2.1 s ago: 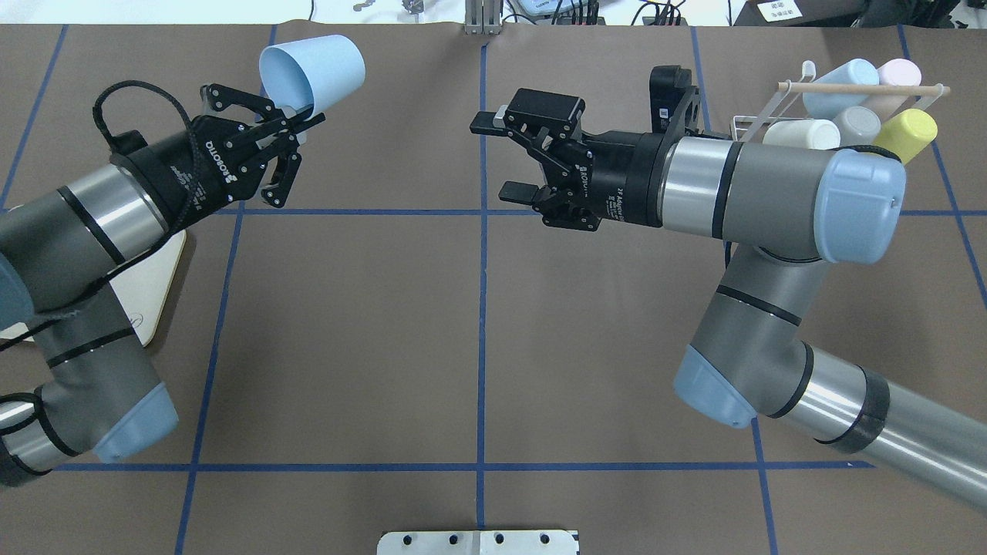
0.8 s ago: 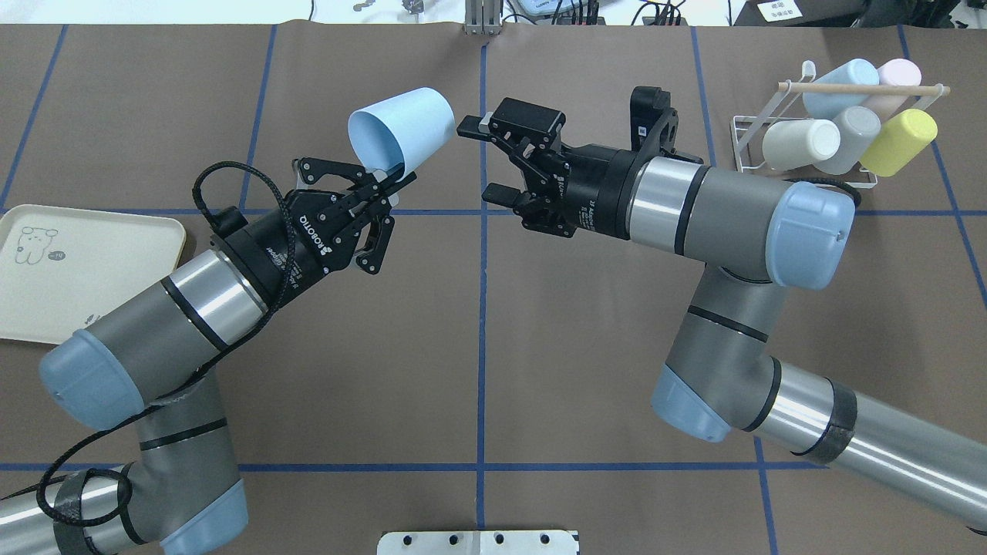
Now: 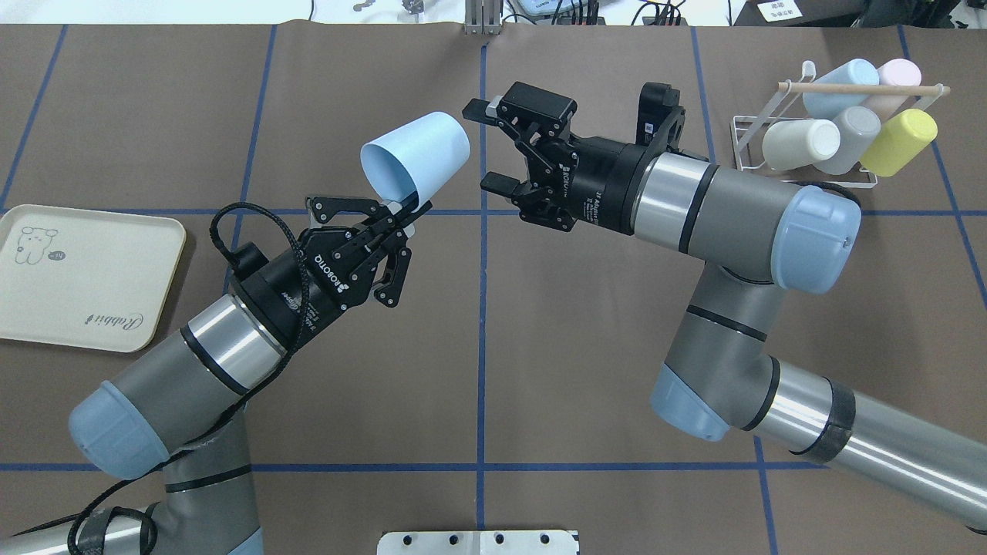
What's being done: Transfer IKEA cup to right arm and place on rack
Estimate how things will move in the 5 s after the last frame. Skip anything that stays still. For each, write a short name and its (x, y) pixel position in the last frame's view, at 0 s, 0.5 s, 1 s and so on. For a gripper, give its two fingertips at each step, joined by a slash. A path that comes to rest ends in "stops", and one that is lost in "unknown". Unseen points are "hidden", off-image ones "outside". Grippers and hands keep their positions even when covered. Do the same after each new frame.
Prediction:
light blue cup: (415, 156) (423, 158) (429, 159) (439, 160) (448, 164) (457, 170) (465, 176) (468, 177) (467, 175) (492, 131) (534, 89)
robot's left gripper: (427, 197)/(425, 195) (434, 197)/(433, 195) (443, 200)/(441, 198) (450, 200)/(448, 198) (461, 206)/(460, 204) (466, 209)/(465, 207) (476, 216)/(475, 214) (480, 220)/(475, 210) (481, 251)/(445, 185) (480, 252)/(444, 184) (475, 252)/(451, 190)
robot's right gripper: (468, 111)/(484, 177) (467, 115)/(483, 180) (466, 119)/(481, 184) (464, 121)/(480, 186) (463, 122)/(479, 186) (463, 123)/(479, 187) (463, 123)/(479, 188) (457, 130)/(469, 177) (460, 125)/(471, 171) (490, 79)/(497, 127) (536, 39)/(549, 80)

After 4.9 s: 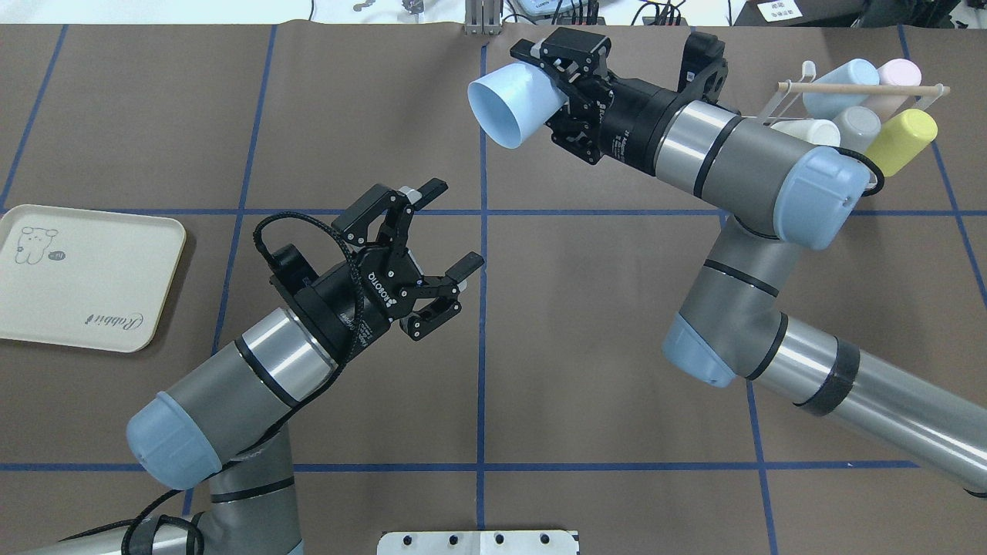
light blue cup: (518, 102) (595, 38) (652, 14) (691, 5) (745, 3) (787, 3) (801, 4) (800, 21) (804, 34) (809, 45) (806, 49)
robot's left gripper: (477, 252)/(447, 187) (467, 246)/(469, 195) (433, 216)/(461, 170) (367, 200)/(418, 164) (286, 176)/(349, 153) (169, 148)/(242, 144) (76, 162)/(148, 168) (2, 165)/(72, 173) outside/(68, 176) stops
robot's right gripper: (527, 44)/(538, 87) outside/(608, 32) outside outside outside outside outside outside (803, 2)/(848, 2) (798, 9)/(843, 8) (792, 22)/(836, 22)

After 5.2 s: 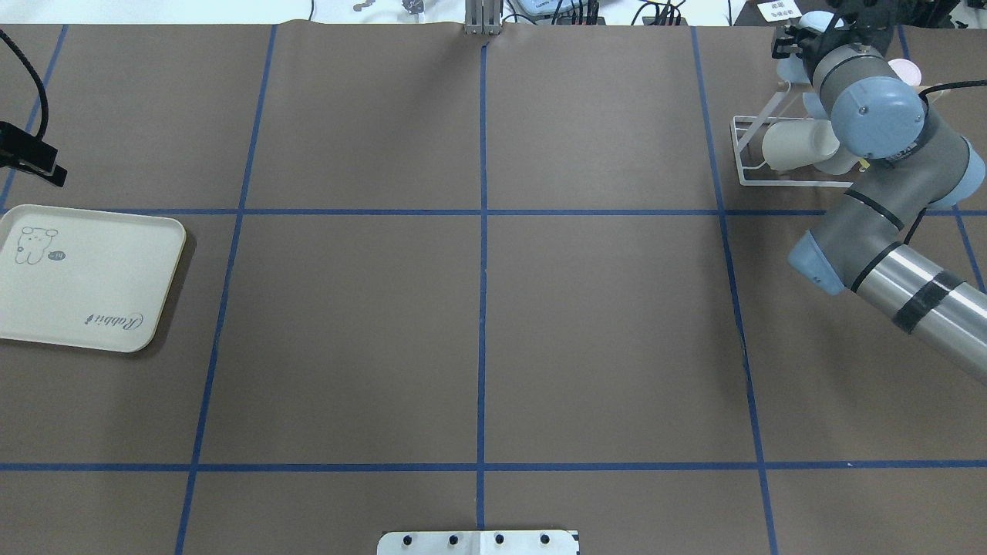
light blue cup: (805, 51) (804, 62) (796, 92) stops
robot's left gripper: outside/(64, 180) outside/(64, 181) outside/(64, 181) outside/(64, 181) outside/(44, 168) outside outside outside outside outside outside
robot's right gripper: (791, 27)/(835, 27) (790, 36)/(834, 36) (782, 39)/(843, 37) (779, 31)/(841, 29) outside outside outside outside outside outside outside

